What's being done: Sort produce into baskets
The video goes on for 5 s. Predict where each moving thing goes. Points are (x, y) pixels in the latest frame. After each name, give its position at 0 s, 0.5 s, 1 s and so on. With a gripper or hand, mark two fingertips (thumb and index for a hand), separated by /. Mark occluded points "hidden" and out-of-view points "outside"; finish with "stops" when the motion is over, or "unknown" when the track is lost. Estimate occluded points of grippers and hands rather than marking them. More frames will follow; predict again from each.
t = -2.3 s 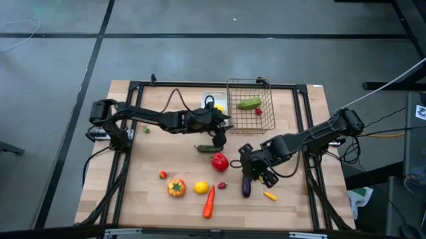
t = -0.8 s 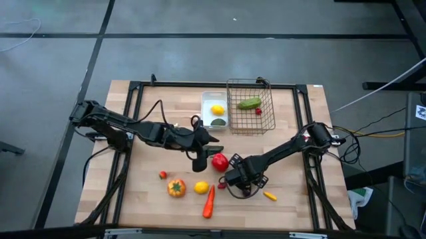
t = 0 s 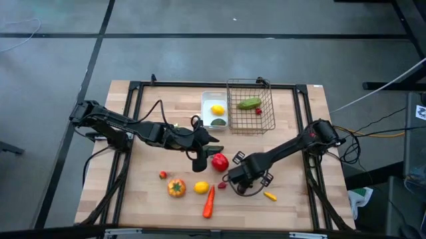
purple eggplant: (244, 181) (245, 150) (245, 119) (245, 97) (245, 92) (245, 93) stops
hand on the right: outside outside outside outside (275, 232)/(280, 221) (274, 226)/(280, 214) (274, 225)/(280, 213) (274, 225)/(280, 213) (275, 226)/(282, 212) (278, 229)/(285, 216) outside
robot's left gripper: (219, 142)/(220, 151) (219, 142)/(220, 151) (219, 142)/(220, 151) (219, 141)/(220, 151) (219, 141)/(220, 151) (219, 141)/(220, 151) (219, 141)/(220, 151) (218, 145)/(219, 155) (212, 168)/(213, 177) (203, 185)/(204, 194) (202, 182)/(203, 190)
robot's right gripper: (252, 171)/(249, 169) (256, 159)/(253, 156) (258, 118)/(257, 114) (251, 96)/(251, 92) (255, 97)/(255, 94) (255, 96)/(256, 91) (255, 97)/(256, 89) (255, 97)/(256, 88) (256, 98)/(257, 88) (257, 95)/(258, 85) (254, 98)/(255, 87)

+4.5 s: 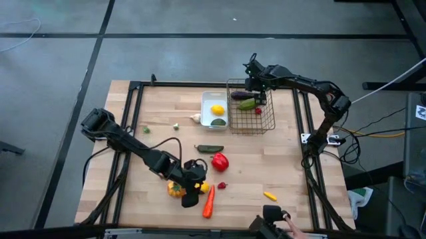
yellow lemon: (201, 188) (202, 187) (203, 187) (202, 187) (203, 188) (203, 189) (203, 191) (202, 192) (202, 193) (203, 196) (203, 198)
robot's left gripper: (203, 185)/(204, 194) (202, 182)/(203, 190) (201, 185)/(202, 193) (202, 183)/(203, 191) (202, 183)/(203, 191) (202, 184)/(203, 192) (203, 186)/(202, 195) (203, 186)/(201, 195) (203, 188)/(201, 196) (202, 192)/(200, 200) (202, 194)/(202, 198)
robot's right gripper: (257, 95)/(258, 85) (254, 98)/(255, 87) (251, 116)/(251, 104) (255, 133)/(254, 120) stops

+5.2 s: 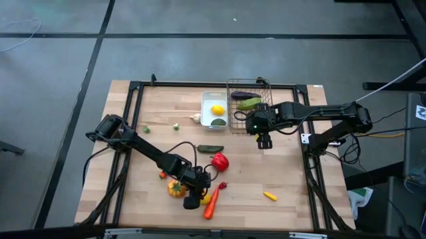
yellow lemon: (204, 199) (204, 199) (204, 200) (205, 198) (206, 197) (206, 196) (207, 195) (208, 192) (211, 187) (220, 176) (225, 159)
robot's left gripper: (202, 194)/(202, 198) (203, 192)/(202, 199) (206, 191)/(204, 203) (204, 195)/(202, 207) (205, 191)/(207, 201) (205, 190)/(208, 199) (206, 191)/(207, 198) (206, 191)/(207, 197) (210, 182)/(212, 188) (219, 173)/(219, 179) (230, 157)/(230, 163)

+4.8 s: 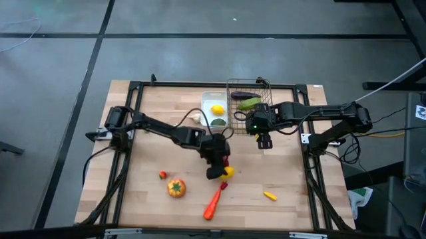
yellow lemon: (226, 173) (223, 137) (216, 124) (212, 116) (210, 115) stops
robot's left gripper: (227, 168)/(227, 174) (223, 134)/(223, 139) (212, 111)/(213, 117) stops
robot's right gripper: (255, 135)/(254, 122) (257, 134)/(256, 122) (257, 135)/(256, 123) (255, 137)/(254, 124) (257, 154)/(258, 142) (265, 180)/(268, 167) (271, 202)/(275, 190) (271, 202)/(274, 189) (268, 203)/(271, 190) (270, 201)/(273, 191) (270, 198)/(271, 196)

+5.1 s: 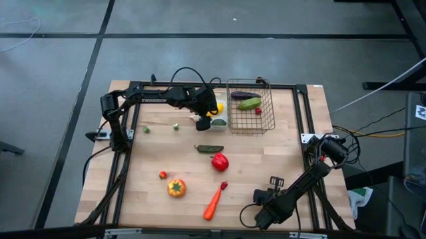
robot's left gripper: (211, 111)/(212, 120) (211, 111)/(212, 120) (211, 106)/(212, 116) (209, 98)/(210, 109) (208, 100)/(209, 111) (211, 114)/(211, 125) (211, 139)/(210, 150) (207, 142)/(206, 153) (207, 143)/(205, 153) (205, 145)/(204, 155) (204, 147)/(203, 152)
robot's right gripper: (270, 198)/(271, 196) (269, 194)/(269, 193) (263, 174)/(264, 173) (259, 139)/(259, 138) (256, 104)/(256, 103) (251, 92)/(251, 91) (251, 91)/(252, 90) (251, 91)/(251, 90) (251, 91)/(251, 90) (251, 91)/(251, 90) (253, 87)/(253, 86)

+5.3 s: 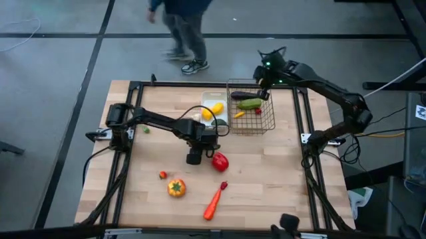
dark green cucumber: (207, 147) (220, 135) (232, 117) (244, 99) (241, 88) (242, 101) stops
robot's left gripper: (201, 144)/(200, 151) (216, 133)/(216, 140) (239, 113)/(240, 120) (248, 95)/(250, 101) (243, 87)/(246, 92) (241, 88)/(245, 96) (241, 82)/(245, 91) (225, 75)/(229, 86) (203, 80)/(207, 90) (180, 92)/(183, 103) (174, 108)/(176, 119)
robot's right gripper: (258, 81)/(259, 80) (258, 90)/(259, 89) (254, 116)/(254, 115) (253, 125)/(252, 123) (253, 124)/(252, 122) (253, 123)/(252, 122) (250, 126)/(250, 124) (245, 135)/(244, 125) (234, 147)/(234, 130) (224, 151)/(230, 138) (216, 162)/(225, 150)

